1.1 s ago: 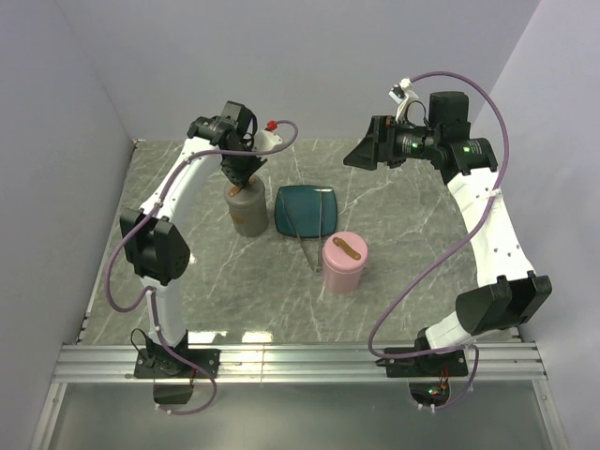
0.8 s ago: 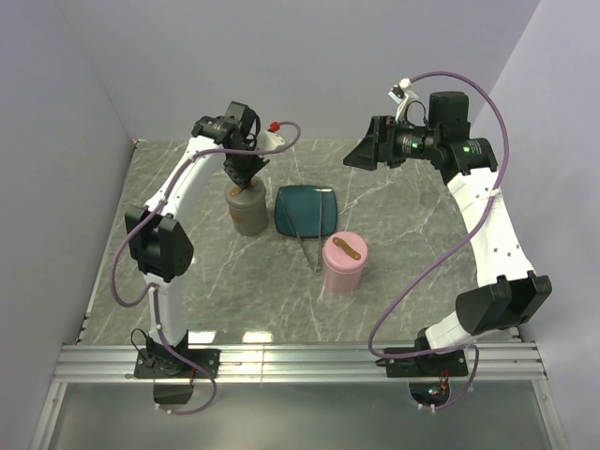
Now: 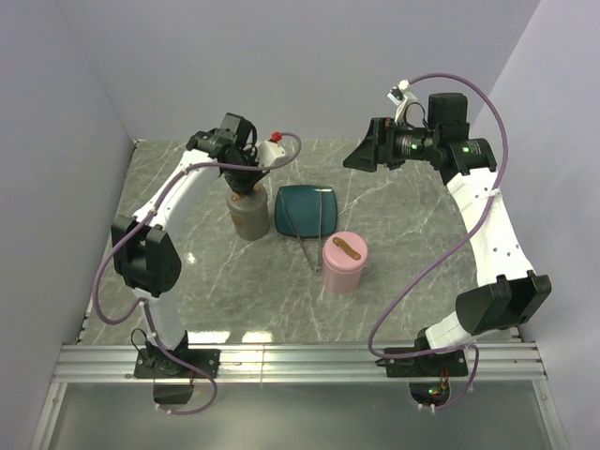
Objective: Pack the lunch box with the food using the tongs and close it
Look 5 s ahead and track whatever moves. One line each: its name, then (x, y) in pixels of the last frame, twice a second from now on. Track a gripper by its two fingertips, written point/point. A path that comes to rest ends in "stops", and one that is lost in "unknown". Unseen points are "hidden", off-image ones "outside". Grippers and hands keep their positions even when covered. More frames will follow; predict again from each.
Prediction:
grey lidded container with brown handle: (248, 212) (259, 233) (276, 263) (283, 274) (289, 282) (295, 288) stops
pink lidded container with brown handle: (344, 262) (344, 262) (344, 262) (344, 265) (345, 269) (344, 277) stops
robot's left gripper: (250, 195)/(250, 195) (262, 218)/(262, 218) (280, 250)/(280, 250) (291, 266)/(291, 267) (293, 270)/(293, 270) (298, 275)/(298, 276) (304, 278)/(304, 284) (300, 275)/(299, 290) (295, 263)/(296, 290) (249, 184)/(273, 206) (203, 202)/(233, 205)
robot's right gripper: (344, 162)/(363, 158) (346, 168)/(365, 164) (356, 211)/(374, 207) (355, 237)/(370, 236) (355, 248)/(365, 248) (355, 259)/(362, 260) (353, 264)/(360, 264) (352, 250)/(359, 247) (352, 233)/(361, 228) (372, 195)/(388, 193) (384, 214)/(405, 215)

